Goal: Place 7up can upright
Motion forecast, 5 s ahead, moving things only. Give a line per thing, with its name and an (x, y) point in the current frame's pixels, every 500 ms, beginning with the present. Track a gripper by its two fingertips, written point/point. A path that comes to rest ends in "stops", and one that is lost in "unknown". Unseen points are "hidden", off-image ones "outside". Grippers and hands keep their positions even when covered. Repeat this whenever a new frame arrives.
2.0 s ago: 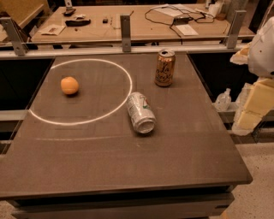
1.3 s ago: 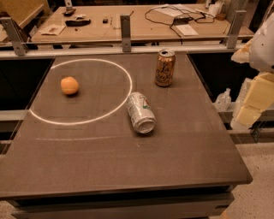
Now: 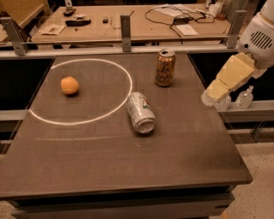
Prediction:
robot gripper with yellow fingers: (206, 101)/(210, 94) (200, 101)/(204, 94) (194, 100)/(200, 93) (173, 108)/(179, 99) (158, 114)/(165, 104) (145, 119)/(154, 108) (133, 124)/(144, 113) (123, 130)/(140, 114) (116, 137)/(140, 115) (116, 130)/(149, 106) (116, 122)/(158, 98)

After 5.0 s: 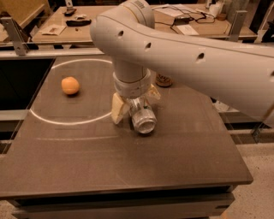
silver and green 7up can: (141, 113) (144, 109) (153, 98) (165, 88) (178, 84) (182, 86) (188, 85) (190, 84) (187, 90) (181, 98) (175, 105)
robot gripper with yellow fingers: (116, 122)/(158, 98) (129, 111)/(154, 99) (138, 98)/(161, 86) (146, 85)/(167, 73) (156, 77)/(171, 67) (163, 77)/(173, 64) (176, 74)/(176, 61) (180, 72)/(175, 60) (178, 81)/(170, 65) (172, 95)/(164, 74) (167, 105)/(161, 81)

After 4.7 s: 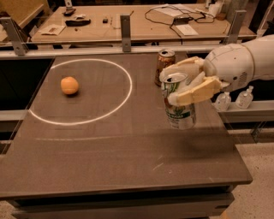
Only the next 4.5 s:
silver and green 7up can: (179, 101) (173, 107) (170, 109) (173, 111) (176, 113) (178, 117) (179, 120) stops
robot gripper with yellow fingers: (170, 100)/(162, 77) (165, 107)/(160, 82) (162, 111)/(158, 85) (165, 113)/(163, 87) (168, 116)/(167, 90) (170, 119)/(169, 93) (172, 122)/(170, 96) (173, 124)/(172, 98) (178, 132)/(175, 92) (187, 143)/(180, 82)

